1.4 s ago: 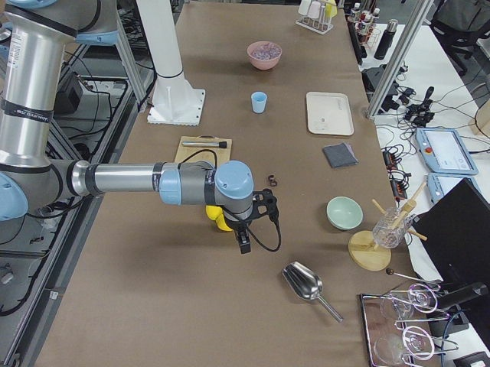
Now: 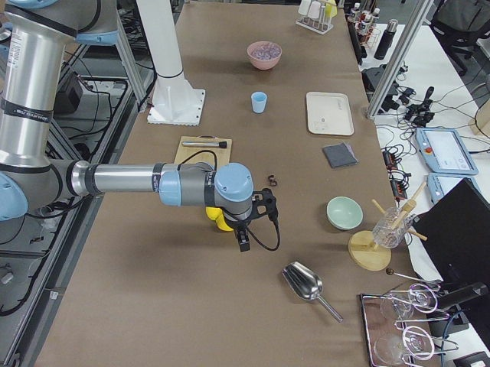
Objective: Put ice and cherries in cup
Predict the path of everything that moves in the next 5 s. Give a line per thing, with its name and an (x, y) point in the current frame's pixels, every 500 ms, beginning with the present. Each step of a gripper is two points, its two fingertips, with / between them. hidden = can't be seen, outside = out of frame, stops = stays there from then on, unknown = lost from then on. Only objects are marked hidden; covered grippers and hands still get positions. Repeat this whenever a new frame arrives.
robot's left gripper: outside outside outside outside outside (257, 6)/(255, 10) (259, 30)/(258, 35) (262, 46)/(262, 52) (259, 51)/(260, 57) (258, 54)/(259, 59) (257, 56)/(258, 59)

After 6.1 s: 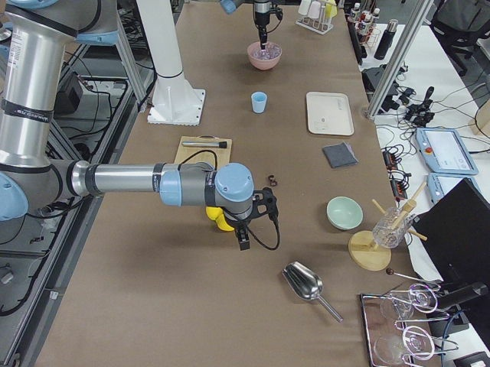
clear ice cube: (263, 50) (264, 65) (265, 80) hidden hidden hidden hidden hidden hidden hidden hidden
robot's left gripper: (262, 54)/(262, 56) (262, 76)/(263, 78) (259, 88)/(261, 90) (255, 85)/(258, 93) (258, 64)/(260, 72) (260, 42)/(259, 51) (258, 39)/(257, 48) (260, 39)/(261, 48) (269, 35)/(274, 41) (271, 38)/(280, 41) (267, 42)/(276, 45)

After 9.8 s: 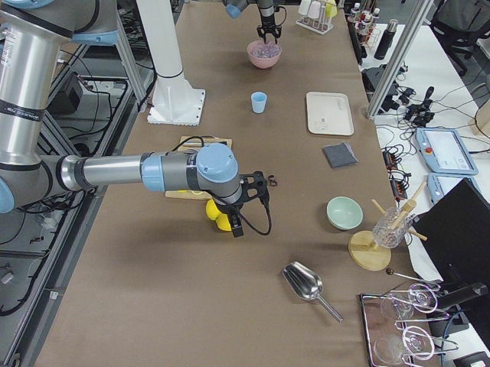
clear ice cube: (269, 45) (269, 45) (269, 45) (266, 50) (262, 56) (258, 63) hidden hidden hidden hidden hidden
robot's left gripper: (264, 45)/(274, 46) (264, 46)/(273, 46) (265, 47)/(270, 47) (264, 45)/(268, 45) (262, 42)/(266, 42) (255, 64)/(259, 65) (255, 86)/(259, 87) (257, 93)/(261, 94) (255, 84)/(264, 88) (259, 56)/(263, 62) (257, 44)/(258, 52)
robot's right gripper: (233, 205)/(239, 232) (233, 205)/(239, 232) (233, 205)/(238, 232) (232, 206)/(237, 233) (232, 208)/(237, 235) (230, 209)/(235, 236) (227, 210)/(231, 238) (223, 212)/(227, 240) stops

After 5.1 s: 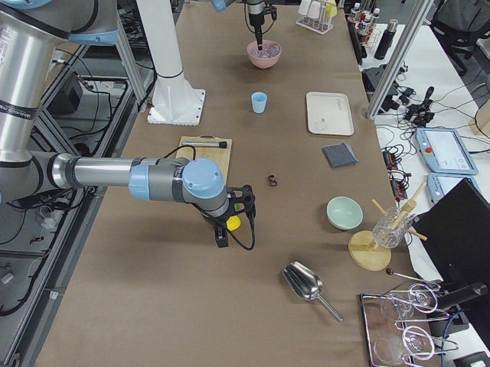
robot's left gripper: (257, 43)/(257, 51) (255, 42)/(254, 50) (256, 44)/(254, 52) (260, 44)/(259, 51) (271, 46)/(270, 53) (270, 47)/(270, 54) (270, 48)/(271, 54) (271, 48)/(272, 55) stops

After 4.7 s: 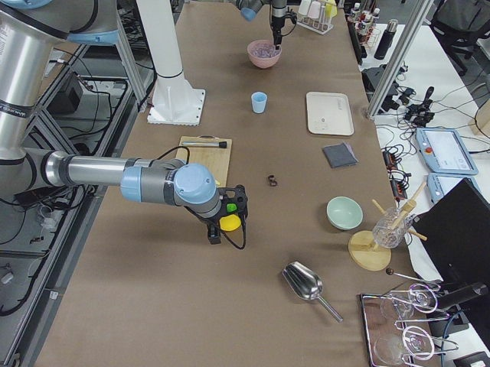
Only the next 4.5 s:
robot's left gripper: (273, 47)/(275, 52) (273, 49)/(274, 51) (274, 45)/(274, 45) (273, 48)/(273, 50) (271, 48)/(273, 54) (269, 52)/(271, 58) (267, 54)/(269, 58) (267, 46)/(268, 50) (268, 40)/(269, 44) (265, 51)/(266, 55)

